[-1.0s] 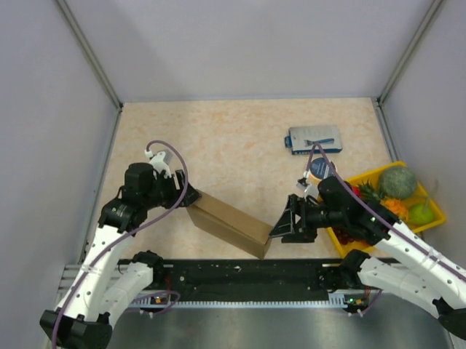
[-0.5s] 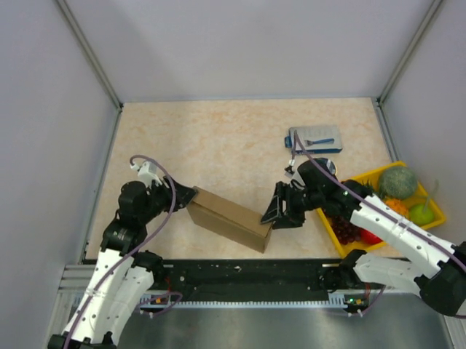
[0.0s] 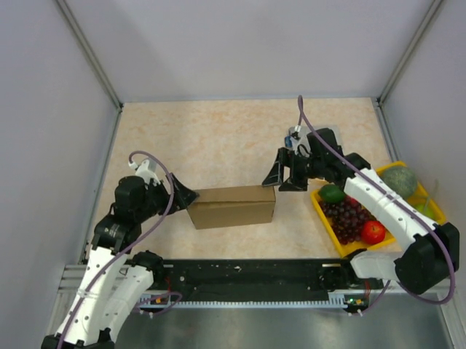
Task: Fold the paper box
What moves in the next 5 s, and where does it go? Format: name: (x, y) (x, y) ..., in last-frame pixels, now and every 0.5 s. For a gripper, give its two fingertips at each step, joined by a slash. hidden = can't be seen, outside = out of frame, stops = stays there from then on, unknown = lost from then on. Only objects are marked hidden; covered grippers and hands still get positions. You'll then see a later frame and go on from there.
robot's left gripper: (181, 200)/(198, 194) (178, 200)/(190, 193) (185, 201)/(189, 198) (178, 204)/(188, 196) (185, 205)/(191, 201) (178, 202)/(187, 196) (176, 203)/(186, 197) (183, 200)/(186, 199) (184, 204)/(188, 201) stops
robot's right gripper: (263, 184)/(279, 188) (268, 191)/(279, 194) (267, 192)/(276, 194) (266, 196)/(274, 198) (266, 194)/(276, 196) (266, 194)/(275, 196) (266, 195)/(275, 196) (271, 196)/(275, 198) (273, 198)/(278, 199) (275, 199)/(279, 201) (276, 202)/(278, 202)

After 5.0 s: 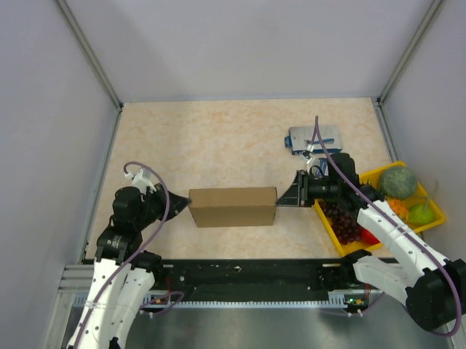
brown cardboard box: (233, 207) (234, 186) (240, 159) (248, 206) (252, 220) (230, 198) (222, 193) (219, 192) (211, 189) (183, 175) (162, 151)
robot's left gripper: (189, 201)/(190, 200) (193, 167)/(194, 167) (197, 158)/(198, 158) (195, 214)/(207, 213) (196, 210)/(212, 205) (192, 211)/(207, 208) (189, 208)/(207, 202) (230, 184)/(253, 191) (224, 191)/(241, 200) (185, 172)/(201, 179) (159, 132)/(173, 138)
robot's right gripper: (276, 202)/(278, 202) (271, 170)/(272, 171) (271, 132)/(273, 131) (279, 216)/(290, 212) (272, 246)/(285, 248) (246, 204)/(260, 209) (238, 188)/(254, 188) (307, 168)/(327, 176) (317, 175)/(338, 181) (309, 180)/(328, 186) (304, 184)/(323, 190)

